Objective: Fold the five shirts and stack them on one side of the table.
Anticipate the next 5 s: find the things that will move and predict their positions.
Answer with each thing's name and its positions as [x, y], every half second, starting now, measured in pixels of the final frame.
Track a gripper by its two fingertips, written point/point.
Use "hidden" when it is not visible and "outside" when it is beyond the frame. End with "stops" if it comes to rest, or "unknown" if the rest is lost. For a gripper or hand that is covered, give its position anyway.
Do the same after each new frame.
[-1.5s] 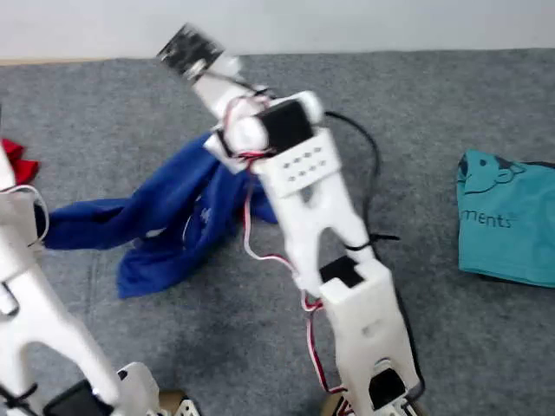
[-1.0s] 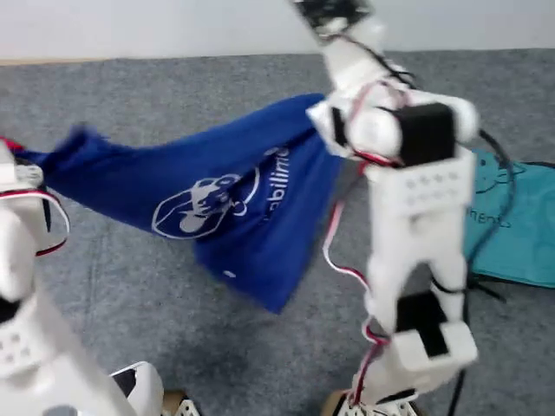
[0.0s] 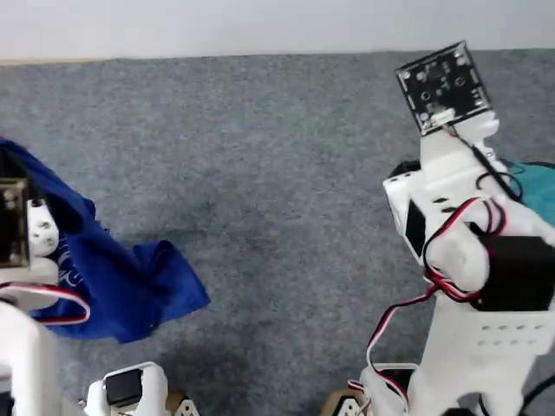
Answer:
blue printed T-shirt: [80, 264] [85, 277] [91, 290] [85, 317] [85, 317] [85, 317] [85, 317] [85, 317] [91, 311] [120, 278] [149, 245]
left gripper: [2, 147]/[9, 151] outside outside outside outside outside outside outside outside outside [16, 284]/[22, 288]
right gripper: [402, 167]/[411, 162] [335, 194]/[345, 185] [267, 222]/[279, 208] [215, 232]/[228, 214] [160, 254]/[172, 235] [138, 258]/[149, 240] [126, 261]/[136, 245] [124, 274]/[131, 262] [141, 267]/[144, 261] [182, 217]/[186, 212] [223, 167]/[227, 163]

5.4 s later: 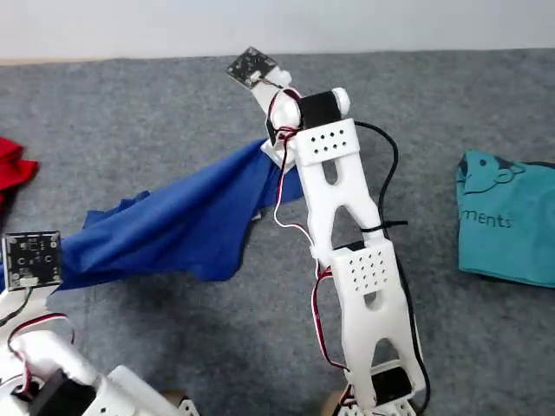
blue printed T-shirt: [163, 227] [160, 237] [160, 237] [160, 237] [160, 238] [159, 239] [154, 236] [146, 224] [154, 206] [167, 207] [178, 223]
right gripper: [269, 147]/[273, 143] [243, 172]/[257, 159] [217, 198]/[232, 184] [197, 267]/[209, 251] [191, 282]/[200, 269] [191, 275]/[197, 268] [187, 239]/[191, 235] [231, 169]/[236, 164] [304, 120]/[310, 115] [360, 122]/[367, 117] [400, 146]/[408, 141]

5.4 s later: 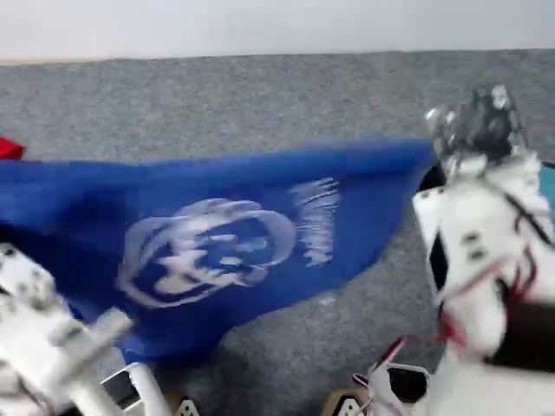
blue printed T-shirt: [186, 236] [147, 282] [132, 295] [127, 301] [121, 308] [121, 308] [121, 308] [123, 307] [139, 295] [176, 266] [204, 247]
left gripper: outside [50, 120]/[57, 121] [0, 189]/[5, 192] [6, 244]/[12, 247] [12, 299]/[19, 302] [20, 301]/[27, 303] [20, 301]/[27, 303] [20, 301]/[27, 303] [13, 297]/[20, 300] [9, 253]/[14, 256] [41, 195]/[47, 199]
right gripper: [432, 166]/[440, 160] [402, 176]/[410, 172] [381, 185]/[390, 180] [293, 231]/[303, 221] [205, 277]/[215, 261] [167, 297]/[177, 282] [156, 319]/[160, 311] [170, 289]/[174, 284] [201, 244]/[206, 240] [260, 197]/[264, 192] [300, 180]/[309, 175]

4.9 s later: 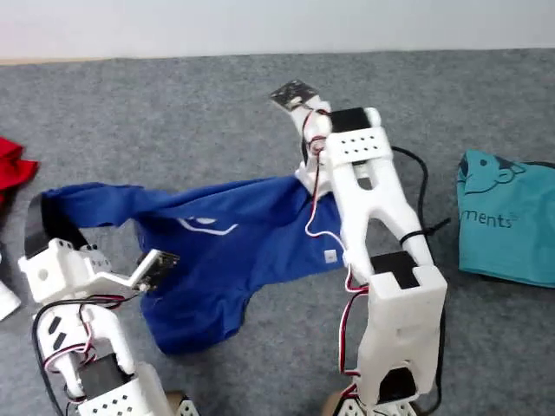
blue printed T-shirt: [206, 245] [199, 256] [199, 256] [199, 256] [199, 256] [202, 248] [206, 235] [218, 233] [238, 228] [234, 212] [234, 221]
left gripper: [43, 195]/[49, 198] [36, 196]/[43, 199] [43, 202]/[49, 205] [45, 205]/[51, 207] [45, 205]/[51, 207] [35, 196]/[41, 199] [17, 182]/[24, 184] [18, 172]/[25, 174] [47, 133]/[54, 135] [23, 95]/[29, 99] outside
right gripper: [304, 179]/[310, 175] [288, 187]/[305, 176] [245, 243]/[262, 230] [230, 269]/[241, 260] [238, 245]/[244, 240] [266, 204]/[271, 200] [304, 166]/[310, 162] [355, 154]/[362, 150] [419, 179]/[427, 175] [453, 198]/[461, 194] [476, 206]/[487, 202]

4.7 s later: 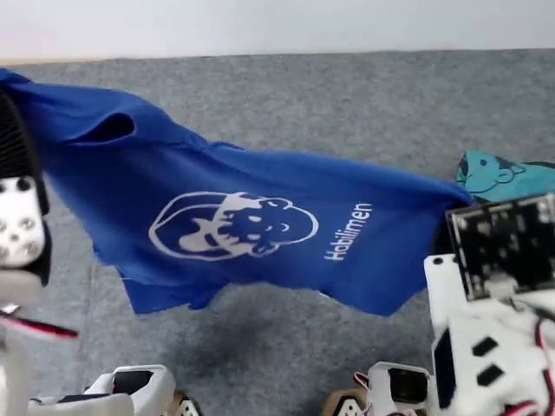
blue printed T-shirt: [227, 206] [240, 224] [259, 217] [264, 211] [252, 214] [250, 219] stops
left gripper: [0, 87]/[5, 92] outside [86, 66]/[94, 69] [134, 64]/[141, 67] [152, 53]/[159, 56] [154, 72]/[160, 75] [138, 95]/[151, 99] [125, 107]/[149, 112] [123, 107]/[146, 111] [121, 108]/[137, 112] [125, 109]/[134, 112]
right gripper: [460, 205]/[468, 201] [472, 197]/[483, 194] [429, 157]/[437, 153] [403, 134]/[411, 132] [414, 109]/[435, 105] [412, 139]/[437, 134] [406, 180]/[431, 174] [392, 191]/[416, 184] [362, 175]/[385, 166] [316, 166]/[336, 156] [301, 160]/[312, 154]

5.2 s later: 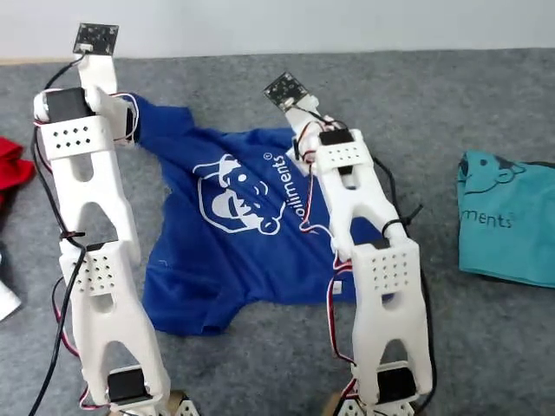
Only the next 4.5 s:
blue printed T-shirt: [251, 222] [251, 216] [251, 218] [247, 224] [247, 230] [250, 235] [250, 240] [247, 244] stops
left gripper: [127, 109]/[133, 112] [127, 109]/[133, 112] [126, 101]/[144, 106] [115, 96]/[140, 102] [140, 109]/[165, 116] [187, 135]/[210, 142] [211, 159]/[224, 166] [198, 163]/[205, 168] [172, 184]/[183, 194] [164, 179]/[183, 191]
right gripper: [300, 158]/[307, 153] [319, 124]/[325, 120] [326, 140]/[332, 135] [319, 187]/[325, 183] [316, 225]/[323, 222] [318, 258]/[324, 254] [318, 270]/[324, 267] stops

